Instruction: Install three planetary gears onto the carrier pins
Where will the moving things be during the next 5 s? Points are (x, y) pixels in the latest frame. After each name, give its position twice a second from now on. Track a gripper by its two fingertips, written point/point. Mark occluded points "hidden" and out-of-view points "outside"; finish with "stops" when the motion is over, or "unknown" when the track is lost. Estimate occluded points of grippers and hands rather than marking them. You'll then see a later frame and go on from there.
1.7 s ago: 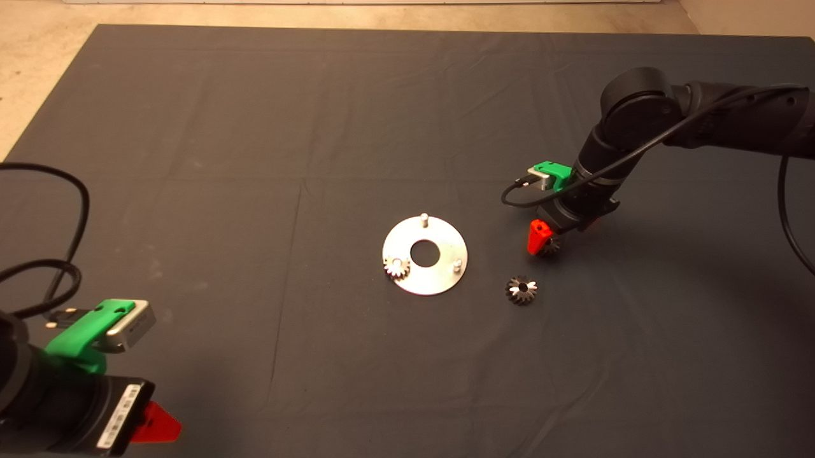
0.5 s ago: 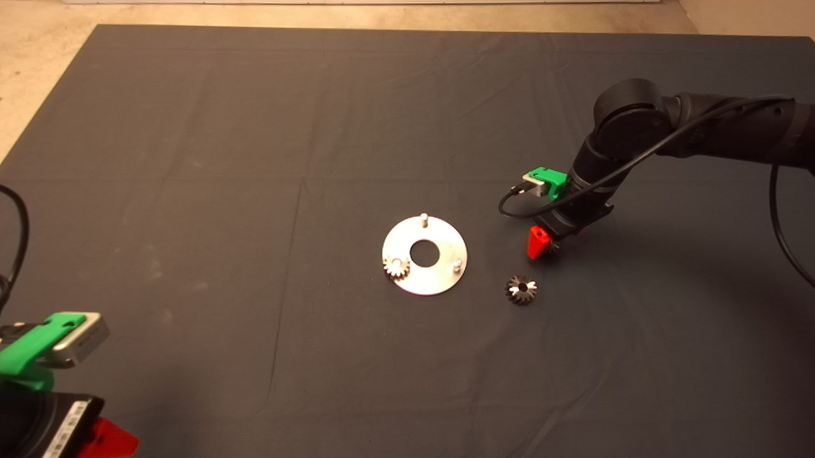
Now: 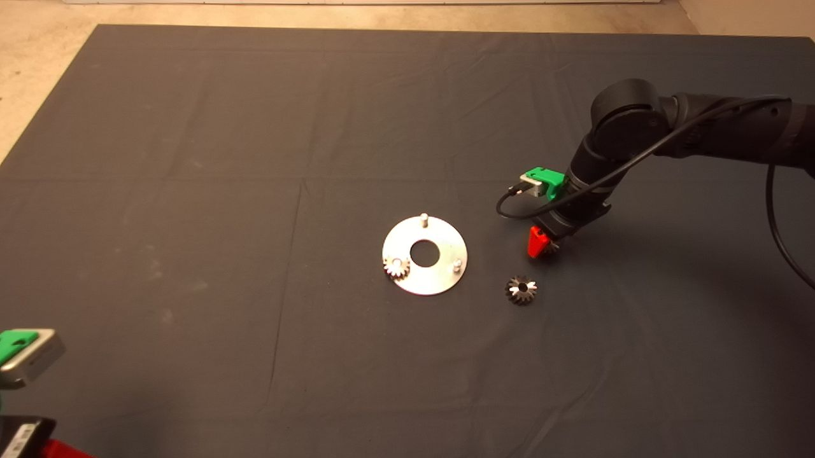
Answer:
small metal gear: (549, 243) (549, 243) (549, 243) (549, 243) (549, 243) (549, 243) (549, 243) (533, 235) (500, 216) (466, 198) (455, 199)
robot's right gripper: (536, 252)/(569, 235) (535, 251)/(561, 233) (537, 254)/(558, 236) (538, 253)/(556, 236) (545, 253)/(560, 239) (550, 255)/(562, 243) (550, 255)/(562, 243) (547, 254)/(559, 244) (503, 221)/(515, 209) (466, 203)/(479, 192) (453, 206)/(466, 196)

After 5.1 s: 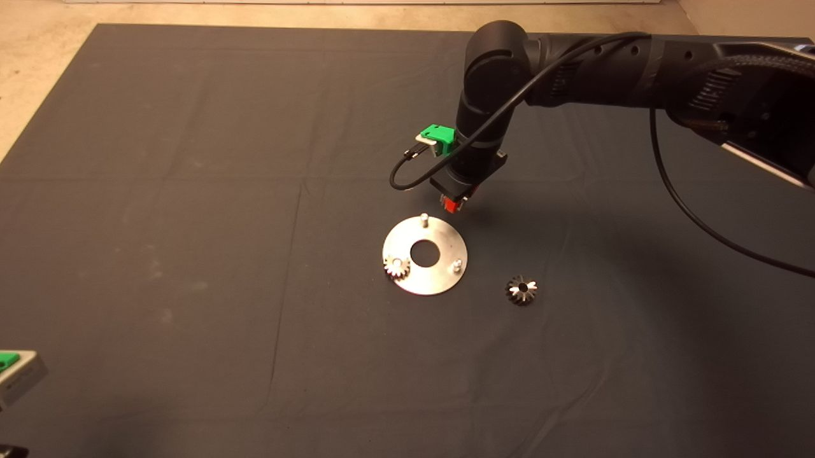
small metal gear: (453, 201) (446, 206) (437, 208) (433, 209) (431, 209) (429, 210) (427, 211) (424, 212) stops
robot's right gripper: (453, 207)/(466, 197) (447, 213)/(460, 203) (438, 216)/(451, 206) (432, 216)/(446, 206) (429, 218)/(443, 207) (430, 217)/(443, 207) (430, 215)/(443, 205) (424, 218)/(437, 207) stops

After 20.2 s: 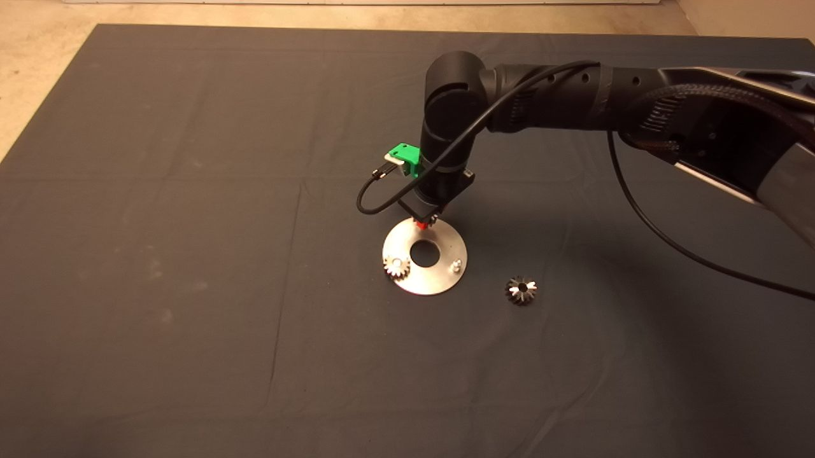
robot's right gripper: (422, 223)/(435, 213) (423, 225)/(436, 214) (424, 225)/(437, 215) (423, 225)/(437, 215) (420, 227)/(436, 215) (425, 235)/(443, 216) (493, 254)/(515, 230) (516, 285)/(538, 252) (523, 315)/(544, 277) (528, 329)/(547, 290) (534, 322)/(552, 284)

